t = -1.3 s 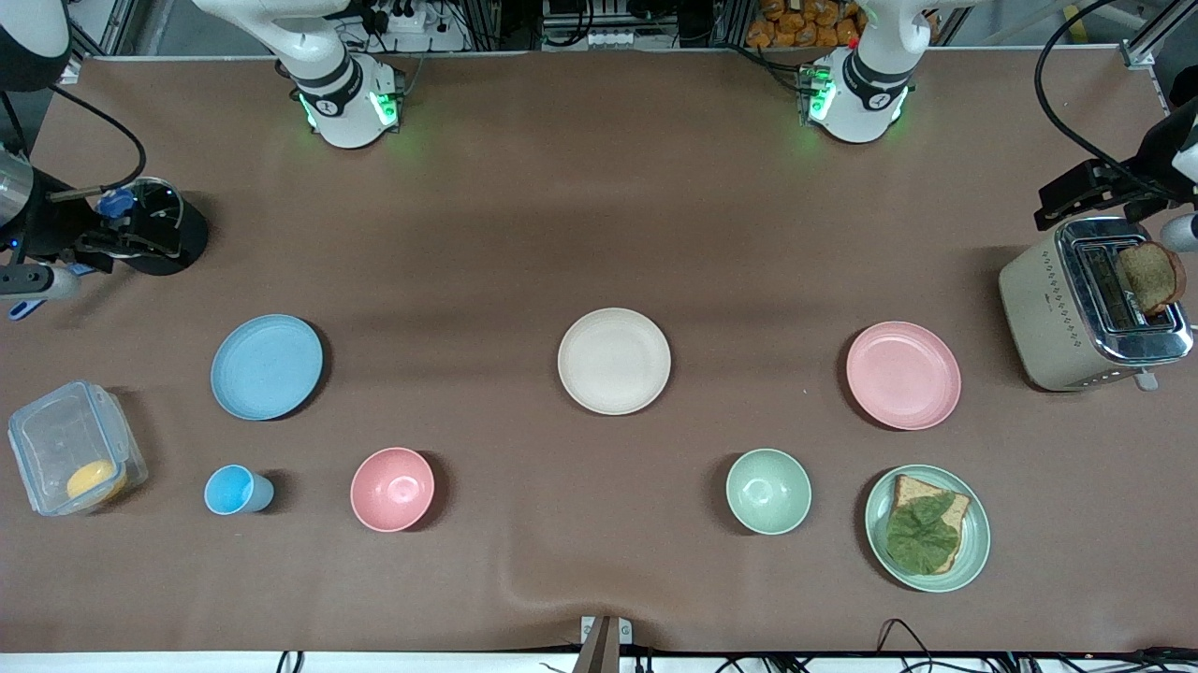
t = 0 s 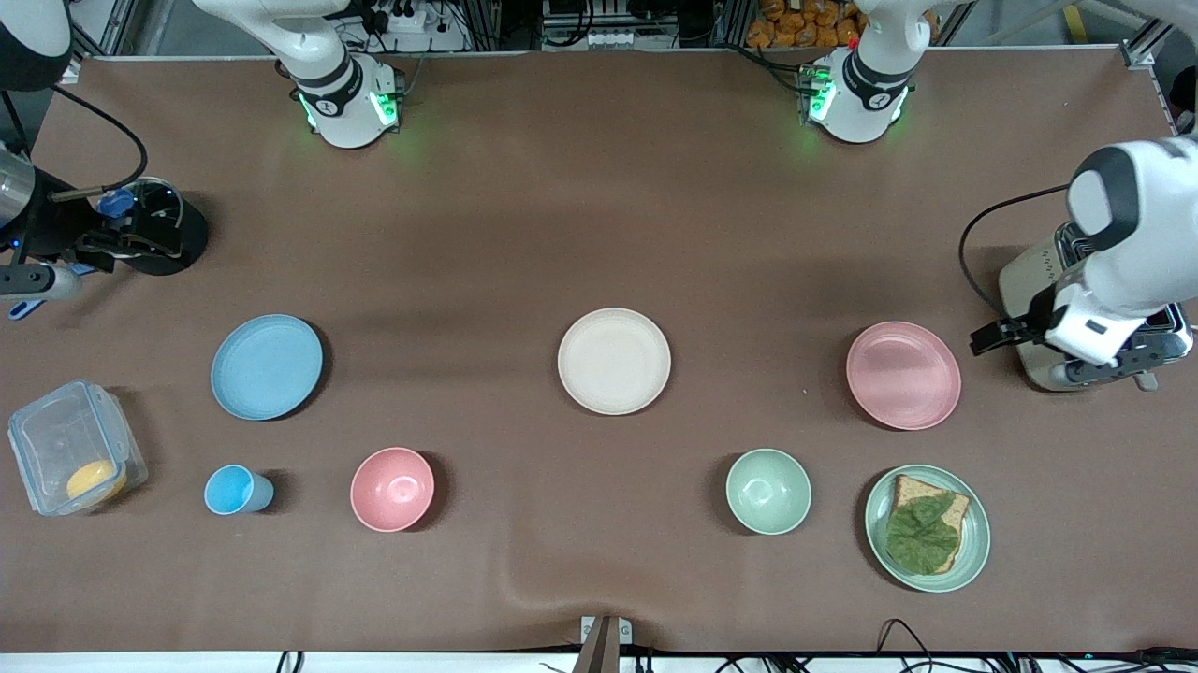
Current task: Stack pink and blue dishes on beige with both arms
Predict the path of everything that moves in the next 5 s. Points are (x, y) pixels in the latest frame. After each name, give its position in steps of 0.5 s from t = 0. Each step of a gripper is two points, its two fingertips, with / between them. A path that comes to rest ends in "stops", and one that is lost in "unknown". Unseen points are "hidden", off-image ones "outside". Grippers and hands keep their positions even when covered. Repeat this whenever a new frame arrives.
pink plate: (902, 374) (902, 374) (902, 374) (900, 381) (881, 387) (809, 371) (691, 352) (633, 353) (616, 360) stops
robot's left gripper: (976, 351)/(1030, 340) (952, 372)/(999, 360) (933, 379)/(976, 368) (938, 378)/(961, 372) (941, 380)/(944, 380) (876, 371)/(878, 370) (731, 340)/(734, 340) (682, 348)/(685, 348) (667, 351)/(669, 351) (669, 377)/(704, 370) (838, 385)/(900, 371)
robot's right gripper: (116, 266)/(185, 261) (120, 266)/(190, 260) (122, 266)/(192, 260) (131, 264)/(200, 259) (157, 296)/(217, 296) (182, 333)/(231, 336) (188, 354)/(233, 356) (217, 359)/(253, 360) (229, 362)/(237, 362) (229, 363)/(232, 362) (222, 354)/(225, 354)

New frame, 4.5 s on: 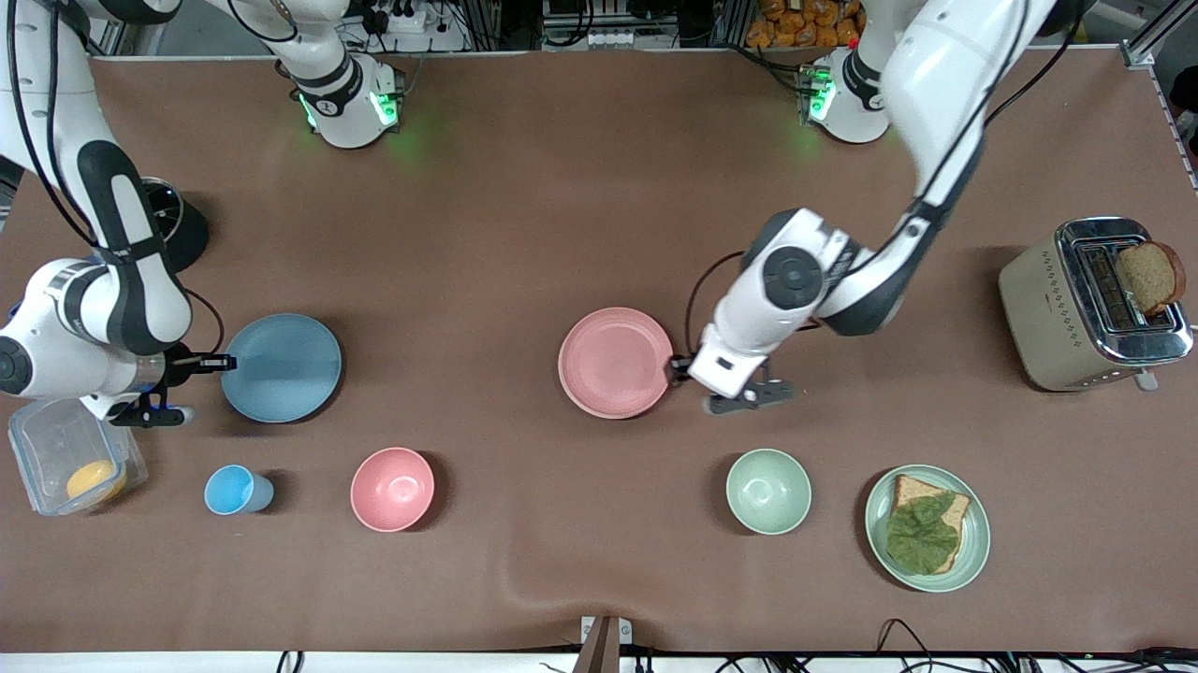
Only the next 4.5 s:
blue plate: (281, 366) (287, 360) (368, 348) (453, 348) (539, 349) (612, 349) (616, 355) stops
robot's left gripper: (677, 380)/(714, 372) (855, 381)/(918, 368) (965, 294)/(1042, 280) (1024, 267)/(1102, 260) (1016, 249)/(1091, 242) (1020, 247)/(1095, 240) stops
robot's right gripper: (229, 362)/(232, 362) (224, 351)/(226, 351) (313, 344)/(315, 344) (464, 341)/(467, 341) (553, 329)/(555, 329) (563, 330)/(565, 330) (550, 332)/(577, 337) (387, 349)/(438, 350) (209, 307)/(268, 297) (131, 262)/(201, 249)

